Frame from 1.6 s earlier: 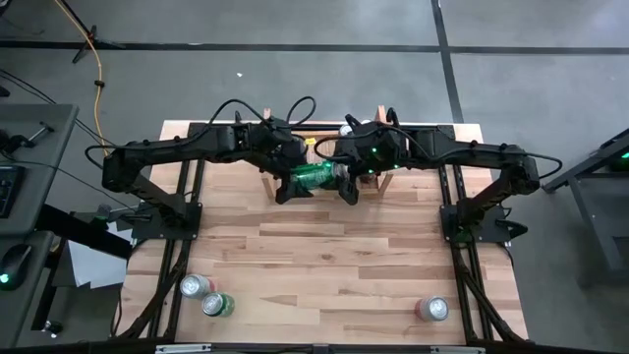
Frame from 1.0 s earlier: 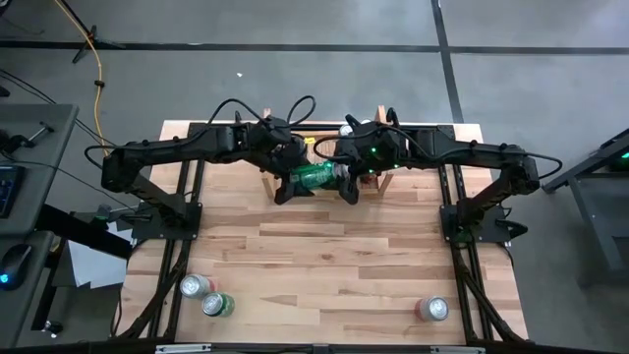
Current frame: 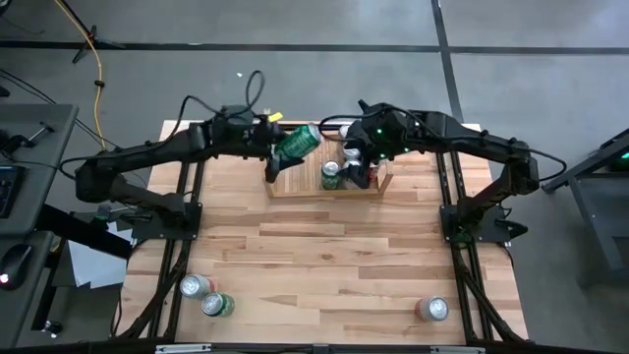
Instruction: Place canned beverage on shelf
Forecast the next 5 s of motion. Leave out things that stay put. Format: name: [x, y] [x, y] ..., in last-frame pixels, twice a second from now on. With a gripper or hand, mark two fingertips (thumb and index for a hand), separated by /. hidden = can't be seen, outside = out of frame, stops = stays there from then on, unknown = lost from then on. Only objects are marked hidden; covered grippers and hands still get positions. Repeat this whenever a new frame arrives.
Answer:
green soda can: [298, 144] [303, 131] [308, 119] [316, 115] [328, 114] [330, 123] [326, 138] [326, 144] [325, 149] stops
robot's left gripper: [299, 143]/[303, 159] [313, 133]/[317, 145] [313, 113]/[322, 125] [316, 118]/[325, 131] [317, 121]/[327, 137] [285, 118]/[292, 138] [243, 100]/[249, 120] [251, 106]/[258, 123] [253, 110]/[261, 127] stops
robot's right gripper: [336, 173]/[343, 149] [314, 138]/[325, 118] [302, 114]/[315, 103] [302, 114]/[314, 105] [308, 116]/[319, 107] [319, 109]/[332, 97] [316, 132]/[328, 121] [316, 143]/[328, 132] [315, 149]/[327, 139] stops

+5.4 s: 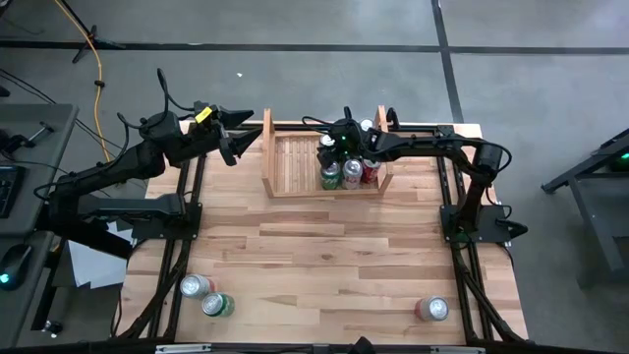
robot's right gripper: [318, 149]/[331, 139] [320, 151]/[332, 140] [320, 151]/[333, 141] [321, 152]/[333, 141] [320, 153]/[334, 141] [315, 149]/[328, 137] [305, 140]/[318, 127] [305, 133]/[305, 132] [304, 133]/[305, 133] [318, 140]/[318, 140] [313, 141]/[313, 141]

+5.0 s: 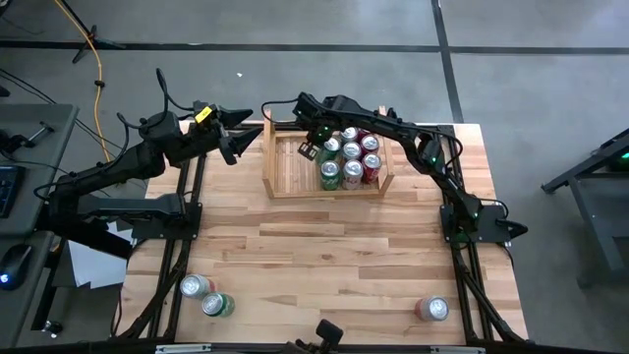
human hand: outside outside outside outside outside outside outside outside [319, 351]/[336, 336] [325, 351]/[343, 333] [331, 351]/[349, 330]
robot's right gripper: [313, 141]/[313, 141] [295, 144]/[295, 144] [294, 150]/[294, 150] [304, 158]/[304, 158] [313, 160]/[313, 160] [305, 161]/[305, 161] [310, 165]/[310, 165] [302, 158]/[302, 158] [299, 142]/[299, 140] [311, 149]/[314, 133] [320, 148]/[323, 131]

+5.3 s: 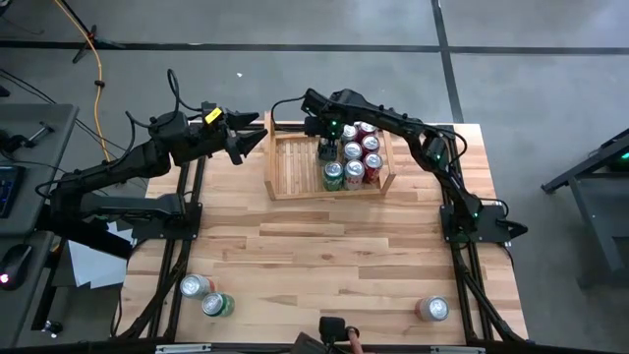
human hand: [333, 351]/[351, 330] [335, 352]/[353, 332] [338, 352]/[355, 336] [341, 352]/[357, 341] [343, 352]/[359, 344] outside outside outside outside outside outside
robot's right gripper: [323, 152]/[326, 135] [325, 151]/[327, 136] [332, 154]/[333, 139] [331, 160]/[333, 144] [330, 160]/[333, 144] [333, 161]/[336, 145] [332, 161]/[336, 145] [333, 160]/[336, 144] [335, 162]/[339, 141] [334, 159]/[339, 138] [326, 153]/[332, 132]

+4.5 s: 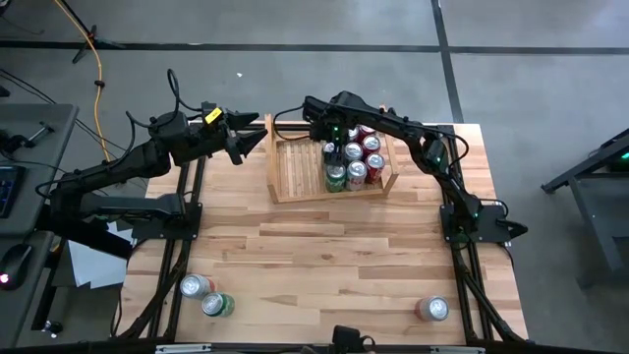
robot's left gripper: [259, 115]/[267, 130] [259, 115]/[267, 130] [259, 115]/[267, 130] [259, 115]/[267, 130] [259, 115]/[267, 130] [262, 122]/[268, 138] [259, 144]/[263, 162] [267, 150]/[268, 170] [275, 228]/[274, 253] [224, 280]/[221, 313] [217, 292]/[213, 325]
robot's right gripper: [334, 159]/[339, 138] [323, 153]/[329, 132] [304, 151]/[309, 132] [308, 149]/[308, 147] [319, 151]/[319, 151] [316, 147]/[316, 147] [325, 156]/[325, 156] [367, 191]/[367, 191] [386, 191]/[386, 191] [382, 195]/[382, 195] [377, 199]/[377, 199]

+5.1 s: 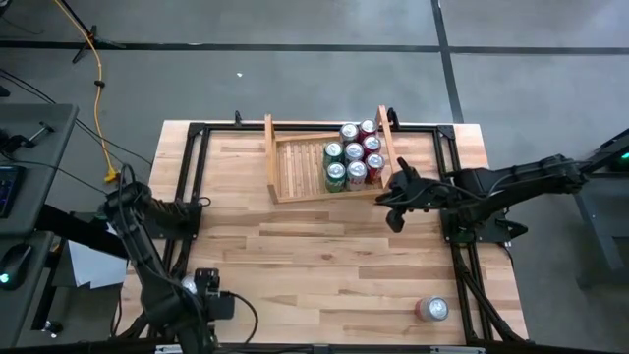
green soda can: [218, 305] [218, 305] [218, 305] [240, 287] [272, 190] [290, 135] [301, 138] [312, 140] [319, 141] [324, 141] [329, 141]
robot's left gripper: [216, 291]/[213, 323] [215, 287]/[213, 318] [216, 289]/[216, 318] [220, 289]/[221, 310] [275, 167]/[282, 186] [282, 101]/[289, 119] [305, 115]/[311, 129] [309, 130]/[314, 143] [318, 130]/[324, 147] [318, 123]/[324, 141] [306, 123]/[313, 135]
robot's right gripper: [376, 199]/[376, 199] [376, 200]/[376, 200] [376, 201]/[376, 201] [378, 201]/[378, 201] [365, 196]/[365, 196] [357, 155]/[357, 155] [361, 146]/[361, 146] [362, 151]/[362, 151] stops

